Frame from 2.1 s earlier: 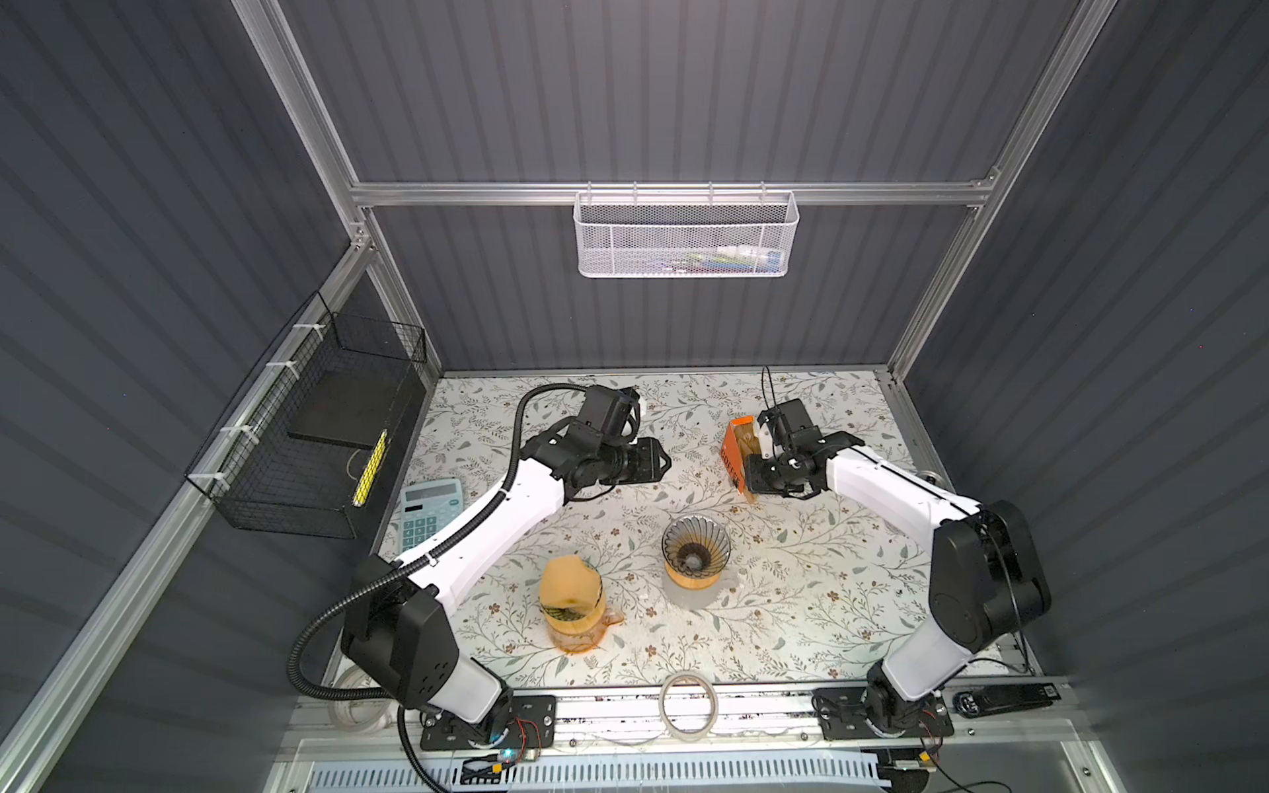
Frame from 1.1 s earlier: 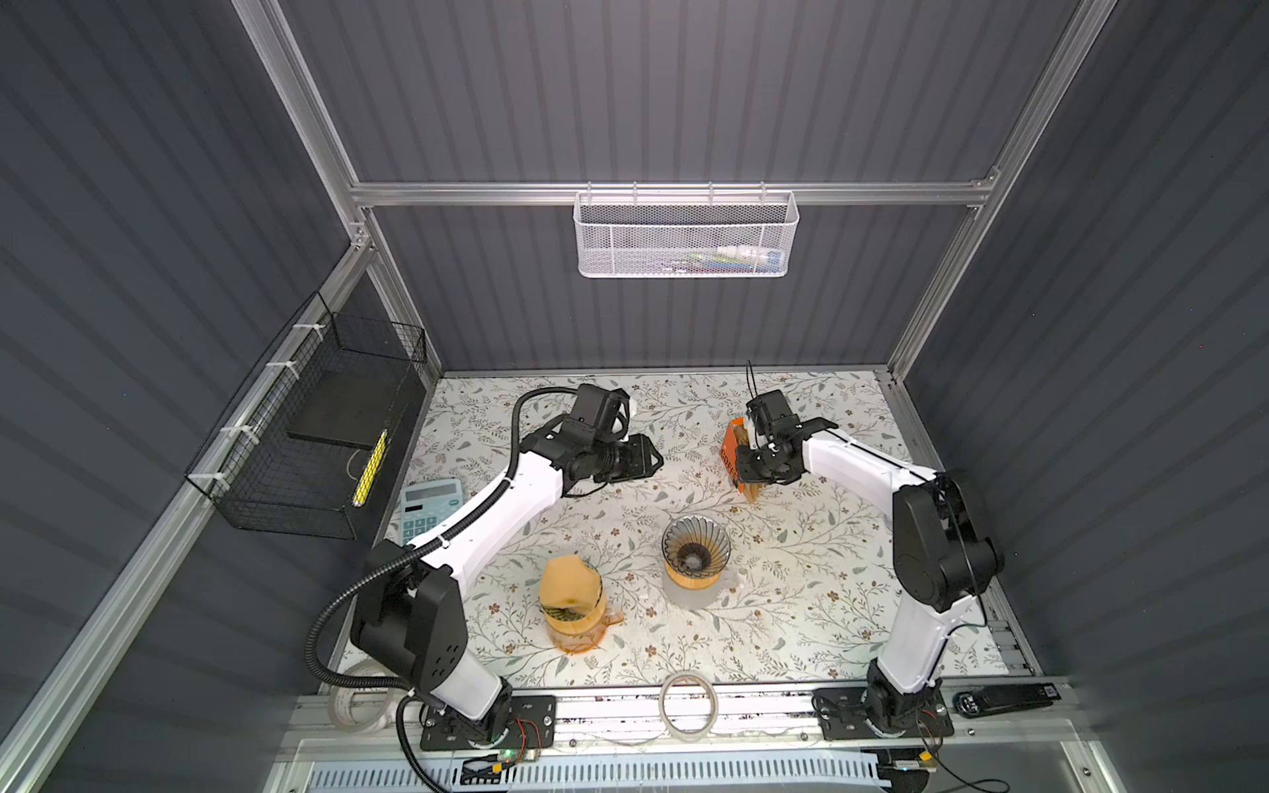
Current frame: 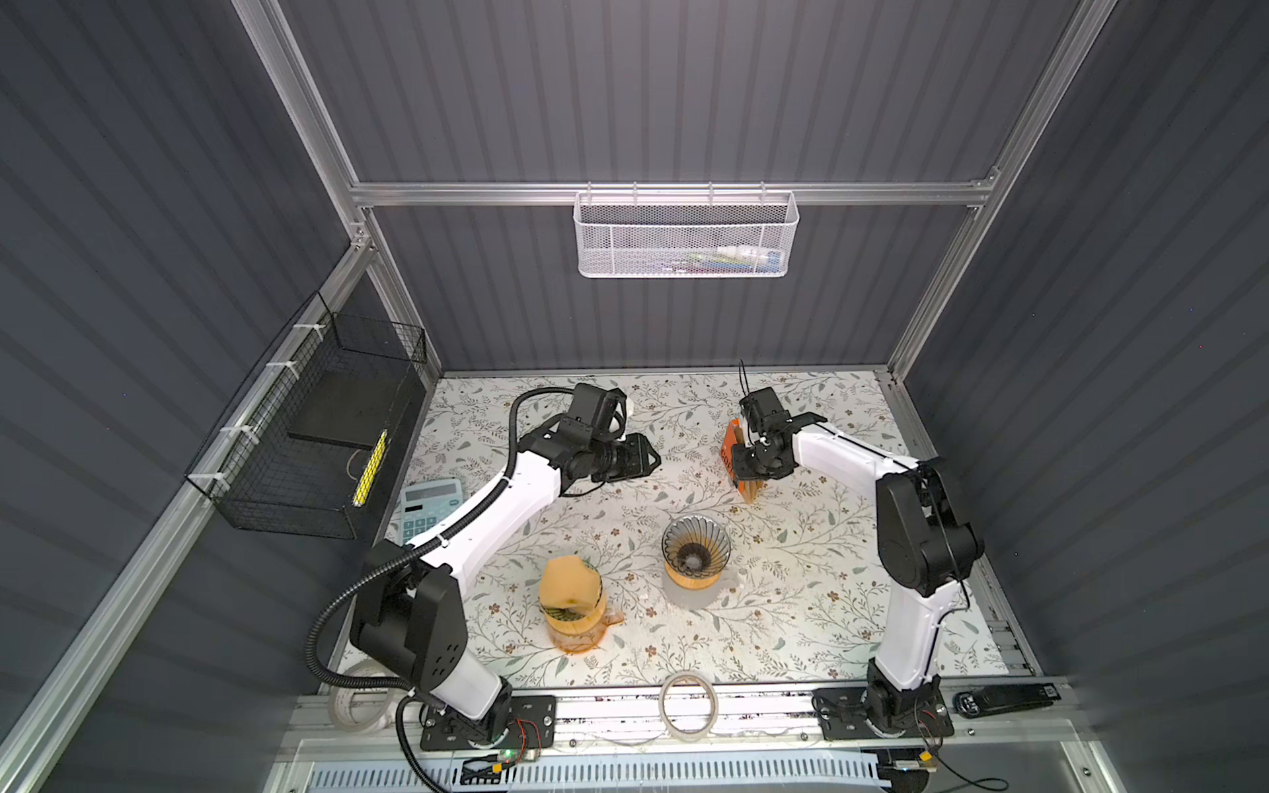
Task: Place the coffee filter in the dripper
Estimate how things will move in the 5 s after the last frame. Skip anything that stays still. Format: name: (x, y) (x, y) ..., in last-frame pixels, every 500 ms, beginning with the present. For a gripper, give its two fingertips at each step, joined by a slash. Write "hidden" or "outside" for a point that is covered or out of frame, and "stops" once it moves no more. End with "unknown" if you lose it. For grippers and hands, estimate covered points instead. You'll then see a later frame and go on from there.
brown paper coffee filter: (749, 464) (749, 464) (752, 466) (755, 470) (755, 471) (755, 470) (742, 493) (730, 525) (719, 540) (711, 545) (710, 549)
robot's left gripper: (641, 463)/(658, 460) (640, 465)/(658, 461) (638, 470)/(656, 466) (635, 470)/(653, 466) (633, 470)/(651, 466) (628, 474)/(646, 471) (621, 468)/(640, 465) (617, 470)/(636, 467) (617, 470)/(635, 467) (624, 476)/(643, 474) (669, 503)/(685, 505)
robot's right gripper: (743, 472)/(744, 472) (743, 471)/(744, 471) (745, 471)/(746, 471) (752, 475)/(753, 475) (755, 476)/(756, 476) (756, 465)/(757, 465) (746, 488)/(748, 487) (731, 534)/(732, 534) (714, 543)/(717, 542) (698, 537)/(706, 533) (680, 539)/(690, 534)

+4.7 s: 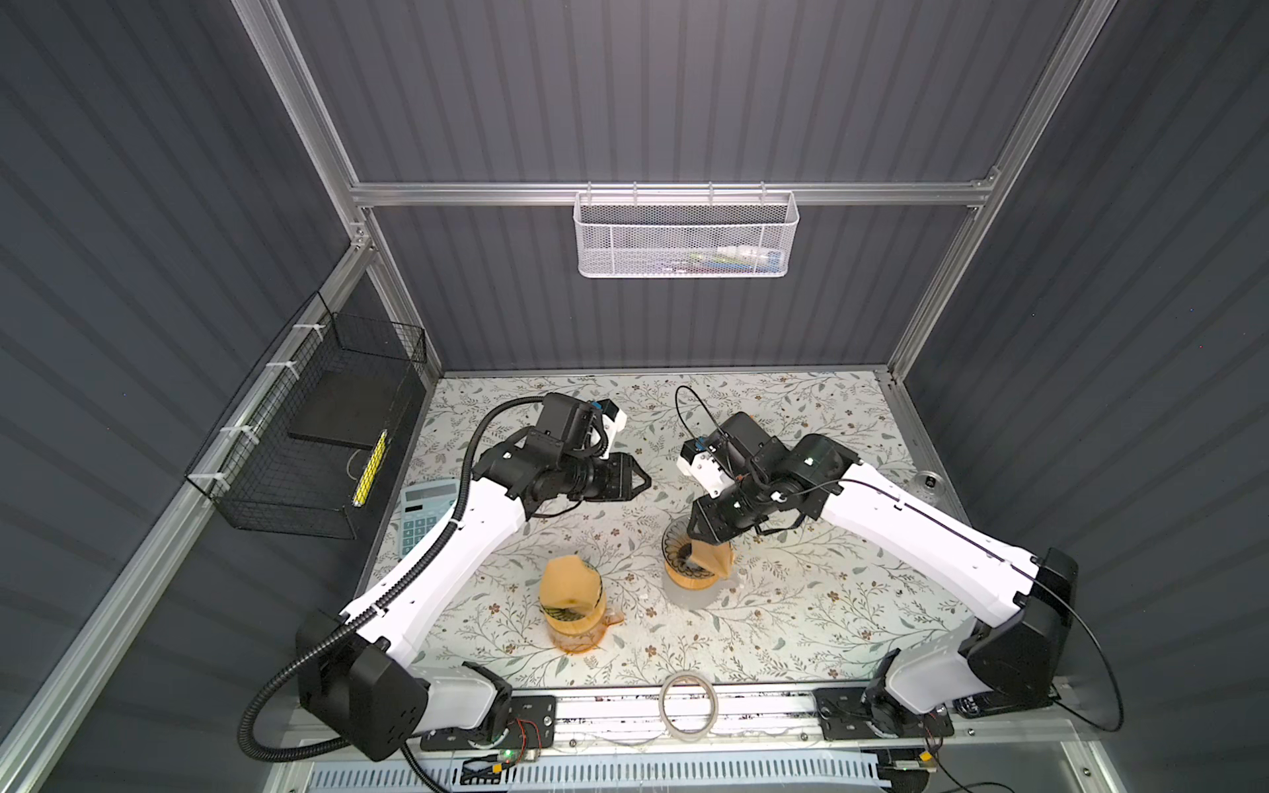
robot's left gripper: (633, 484)/(651, 483) (673, 506)/(688, 508) (681, 508)/(696, 509) (721, 520)/(733, 523) (715, 534)/(725, 536) (710, 537)/(719, 539) (706, 541)/(710, 542) (693, 553)/(695, 553) (690, 554)/(691, 554) stops
robot's right gripper: (688, 535)/(698, 531) (681, 546)/(691, 541) (713, 542)/(725, 537) (749, 539)/(759, 538) (732, 537)/(742, 536) (717, 531)/(729, 529) (718, 532)/(722, 532) (718, 530)/(719, 530) stops

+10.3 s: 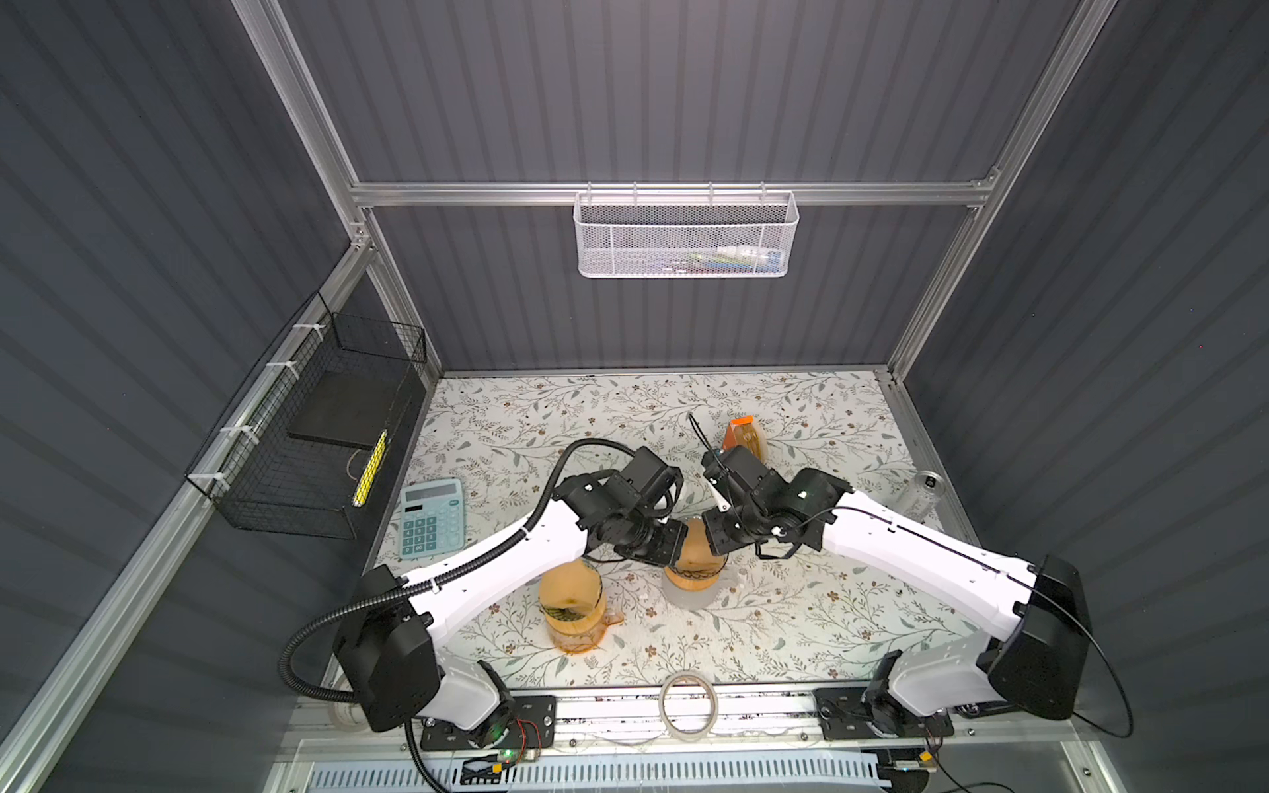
robot's left gripper: (679, 556)/(679, 556) (678, 553)/(678, 553) (679, 546)/(680, 546) (674, 518)/(677, 519) (617, 459)/(665, 458) (542, 430)/(596, 420) (489, 448)/(542, 434) (465, 467)/(517, 452) (463, 482)/(513, 467) (464, 489)/(512, 474) (468, 490)/(516, 478)
robot's right gripper: (712, 531)/(713, 531) (711, 530)/(716, 529) (711, 528)/(718, 526) (712, 520)/(719, 518) (728, 484)/(777, 475) (762, 466)/(812, 465) (776, 465)/(826, 469) (786, 465)/(835, 471) (792, 470)/(842, 476) (819, 462)/(870, 469) (829, 467)/(879, 474)

